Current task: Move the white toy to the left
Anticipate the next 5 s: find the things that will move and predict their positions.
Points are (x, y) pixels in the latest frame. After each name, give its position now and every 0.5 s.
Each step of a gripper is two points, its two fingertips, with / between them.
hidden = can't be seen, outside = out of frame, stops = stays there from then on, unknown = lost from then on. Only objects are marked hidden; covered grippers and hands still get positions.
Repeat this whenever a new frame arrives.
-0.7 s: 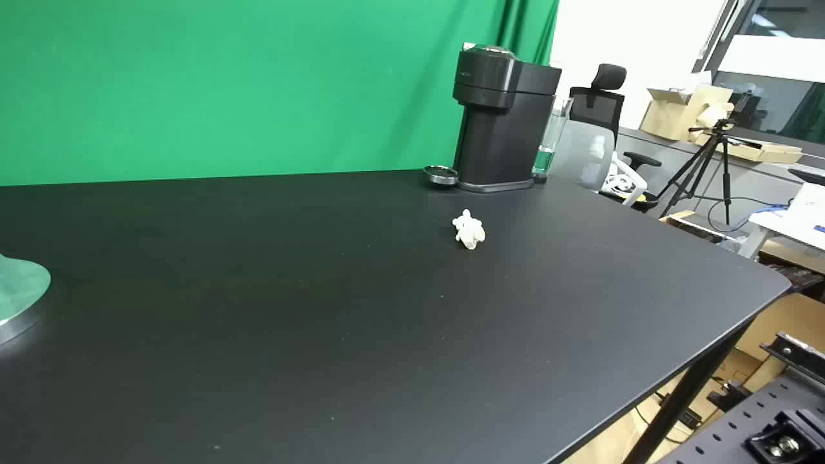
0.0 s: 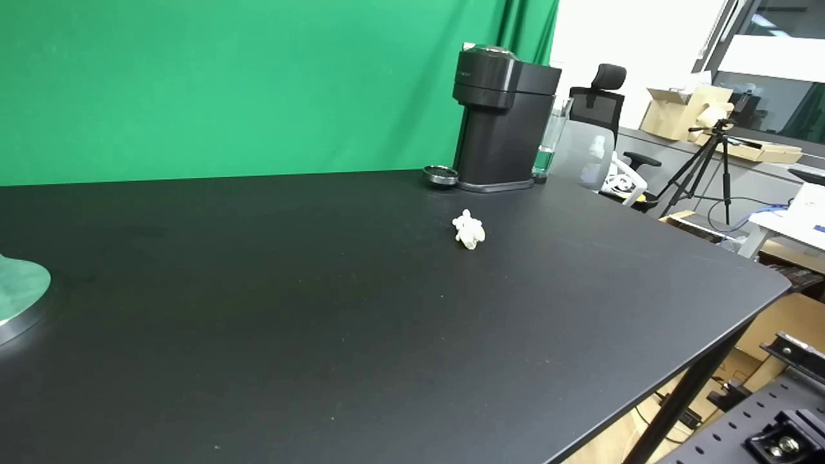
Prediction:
gripper: outside outside outside (559, 46)/(506, 31) (556, 54)/(504, 41) (554, 101)/(504, 94) (538, 146)/(493, 143) (516, 177)/(473, 178) (516, 210)/(474, 212) (506, 223)/(465, 227) (488, 234)/(460, 237)

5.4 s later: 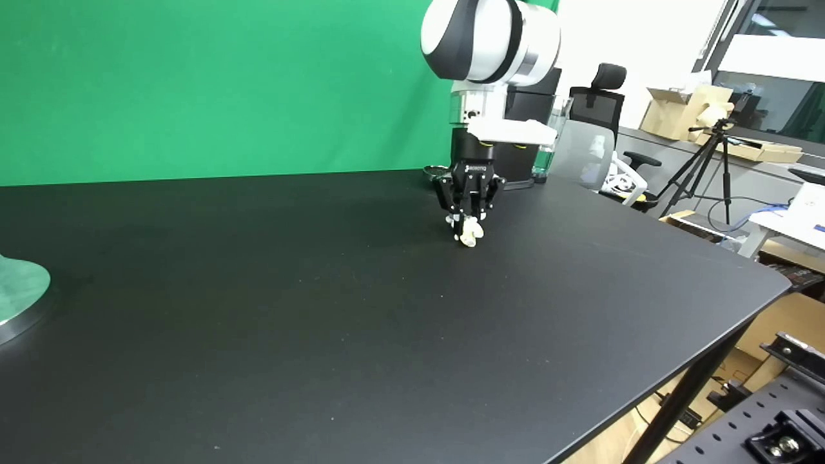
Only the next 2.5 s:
white plush toy: (467, 228) (444, 230) (406, 238) (397, 245) stops
gripper: (474, 233)/(460, 235) (452, 233)/(439, 234) (416, 242)/(402, 245) (412, 248)/(389, 254) (409, 238)/(370, 252) (402, 215)/(363, 232)

